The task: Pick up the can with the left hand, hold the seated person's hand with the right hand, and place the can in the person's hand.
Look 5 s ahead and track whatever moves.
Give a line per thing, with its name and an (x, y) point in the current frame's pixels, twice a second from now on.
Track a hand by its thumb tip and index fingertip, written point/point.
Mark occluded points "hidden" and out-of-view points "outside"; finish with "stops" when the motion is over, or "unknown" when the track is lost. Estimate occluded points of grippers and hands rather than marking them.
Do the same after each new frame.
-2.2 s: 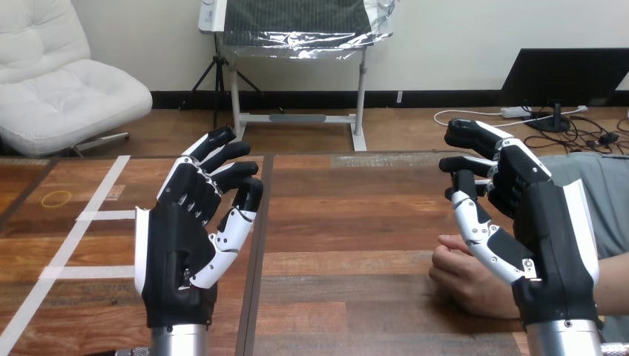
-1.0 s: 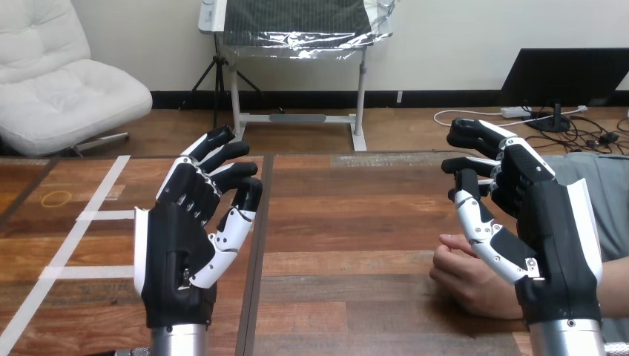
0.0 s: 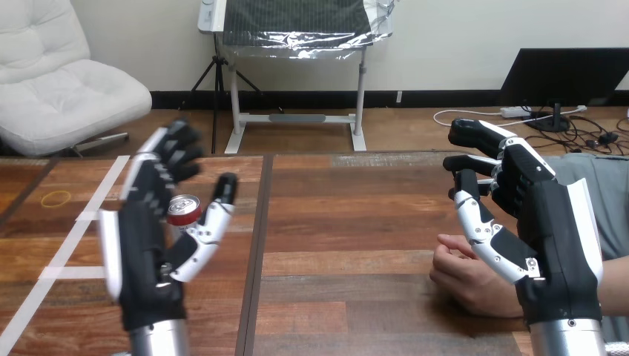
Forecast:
left robot hand: (229, 176)/(195, 134) (196, 166)/(131, 114) (187, 157)/(105, 100) (204, 162)/(123, 104) (229, 179)/(155, 125) (235, 187)/(165, 131) (242, 195)/(175, 137) (242, 200)/(178, 141) (233, 201)/(167, 140) (225, 203)/(161, 144) (223, 202)/(162, 149)
right robot hand: (465, 171)/(452, 135) (464, 172)/(451, 135) (463, 172)/(450, 136) (463, 173)/(450, 137) (460, 175)/(449, 138) (456, 178)/(448, 138) (452, 181)/(447, 138) (451, 179)/(447, 135) (451, 173)/(446, 127) stops

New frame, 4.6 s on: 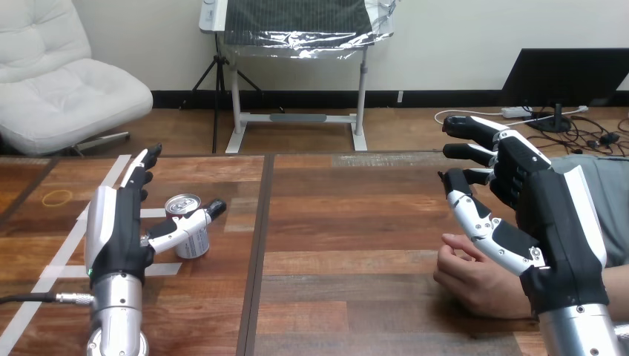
left robot hand: (223, 204)/(160, 146) (223, 202)/(162, 150) (222, 200)/(164, 155) (233, 202)/(180, 155) (240, 201)/(189, 154) (238, 201)/(191, 150) (234, 208)/(189, 153) (230, 220)/(188, 164) (221, 237)/(188, 184) (212, 235)/(186, 181) (211, 234)/(191, 178)
right robot hand: (451, 170)/(444, 125) (450, 170)/(442, 125) (449, 169)/(440, 126) (449, 168)/(440, 126) (449, 168)/(439, 126) (449, 169)/(437, 128) (446, 170)/(435, 130) (441, 173)/(431, 133) (438, 175)/(427, 136) (436, 177)/(424, 139) (434, 179)/(423, 143)

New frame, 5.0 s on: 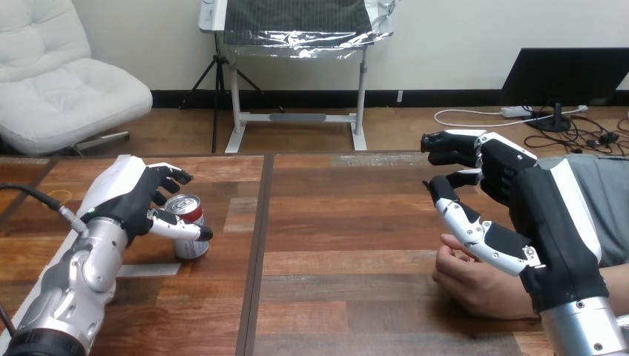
red and silver can: (187, 227) (187, 228) (188, 232) (188, 232) (188, 232) (188, 232) (188, 233) (188, 233) (188, 234) (188, 238) (188, 241)
left robot hand: (211, 234)/(191, 178) (206, 235)/(191, 183) (204, 232)/(191, 187) (204, 233)/(190, 183) (204, 237)/(188, 183) (203, 248)/(186, 195) (205, 251)/(189, 198) (208, 254)/(191, 201) (210, 255)/(193, 204) (212, 254)/(195, 207) (214, 253)/(197, 210)
right robot hand: (434, 179)/(423, 143) (434, 180)/(423, 146) (434, 181)/(423, 147) (434, 182)/(423, 149) (434, 183)/(424, 151) (434, 185)/(423, 152) (432, 188)/(421, 156) (430, 191)/(419, 159) stops

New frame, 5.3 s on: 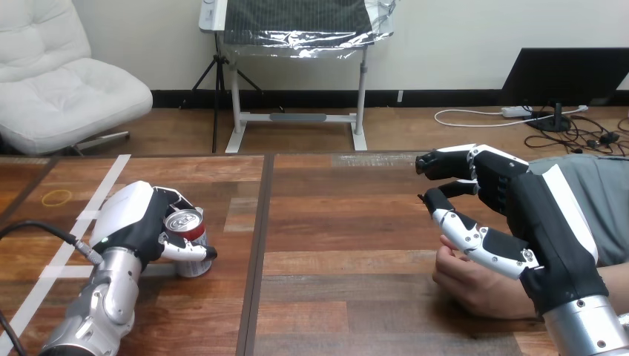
red and silver can: (189, 243) (189, 243) (189, 243) (202, 236) (218, 228) (234, 220) (263, 199) (287, 167) (300, 143) (304, 135) (305, 136)
left robot hand: (215, 253)/(199, 212) (215, 253)/(199, 212) (215, 253)/(199, 212) (228, 247)/(212, 206) (245, 241)/(229, 197) (261, 234)/(246, 189) (291, 213)/(276, 166) (317, 185)/(299, 131) (331, 161)/(317, 109) (337, 153)/(322, 102) (338, 154)/(323, 104)
right robot hand: (429, 193)/(418, 164) (429, 193)/(418, 165) (429, 193)/(418, 165) (429, 194)/(421, 162) (430, 197)/(426, 157) (431, 199)/(430, 152) (429, 212)/(435, 157) (447, 240)/(454, 164) (498, 263)/(489, 179) (540, 293)/(521, 209) (565, 321)/(536, 241)

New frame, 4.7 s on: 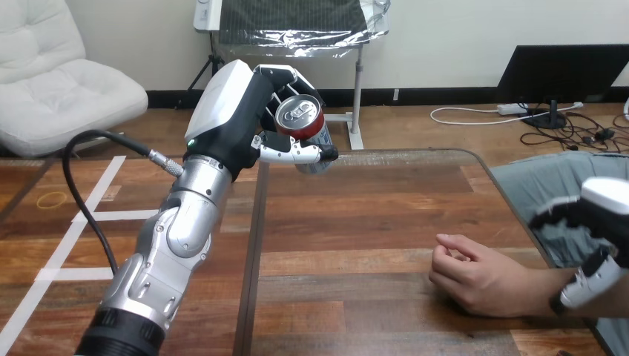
red and silver can: (304, 135) (305, 136) (305, 137) (305, 139) (305, 140) (304, 142) (303, 143) (301, 145) (300, 148) (300, 150) (300, 153)
left robot hand: (337, 153)/(322, 102) (338, 155)/(324, 104) (338, 156)/(324, 106) (337, 157)/(323, 107) (336, 159)/(323, 109) (335, 160)/(322, 111) (333, 162)/(321, 113) (332, 164)/(320, 116) (331, 166)/(319, 117) (330, 168)/(317, 119) (330, 172)/(317, 121)
right robot hand: (553, 307)/(531, 224) (573, 331)/(540, 252) (582, 342)/(545, 265) (584, 345)/(549, 267) (586, 348)/(552, 269) (583, 346)/(552, 268) (577, 340)/(549, 267) (572, 337)/(548, 266) (571, 339)/(548, 266) stops
human hand: (436, 236)/(445, 254) (436, 236)/(445, 254) (436, 236)/(444, 254) (436, 237)/(445, 254) (436, 238)/(445, 255) (435, 239)/(442, 254) (433, 239)/(437, 253) (432, 239)/(432, 252) (434, 236)/(427, 251) (436, 232)/(420, 251) (437, 225)/(409, 251)

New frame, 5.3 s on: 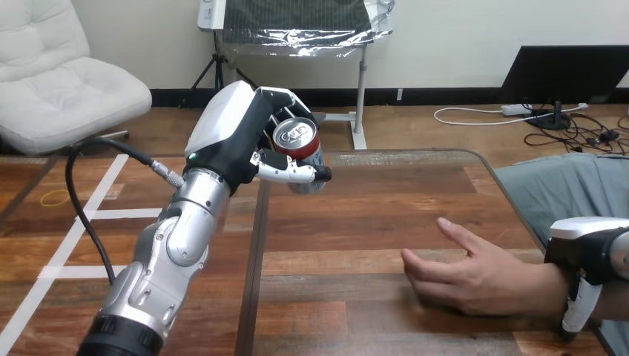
red and silver can: (301, 155) (308, 163) (323, 170) (342, 171) (365, 176) (392, 181) (403, 174) (416, 164) (424, 161) stops
left robot hand: (330, 174)/(316, 123) (336, 180)/(322, 129) (352, 187)/(336, 133) (371, 189)/(357, 137) (392, 195)/(380, 142) (420, 200)/(408, 146) (433, 195)/(424, 139) (445, 186)/(439, 129) (452, 183)/(447, 126) stops
right robot hand: (566, 336)/(545, 264) (563, 327)/(543, 257) (556, 317)/(539, 246) (550, 303)/(531, 232) (546, 290)/(527, 218) (543, 279)/(523, 207) (543, 272)/(523, 199) (547, 267)/(526, 192) (549, 265)/(527, 190) stops
human hand: (438, 220)/(402, 251) (439, 209)/(390, 255) (437, 193)/(374, 256) (430, 177)/(358, 250) (424, 162)/(350, 236) (421, 151)/(345, 222) (426, 142)/(374, 197) (439, 132)/(386, 182) (449, 128)/(393, 177) stops

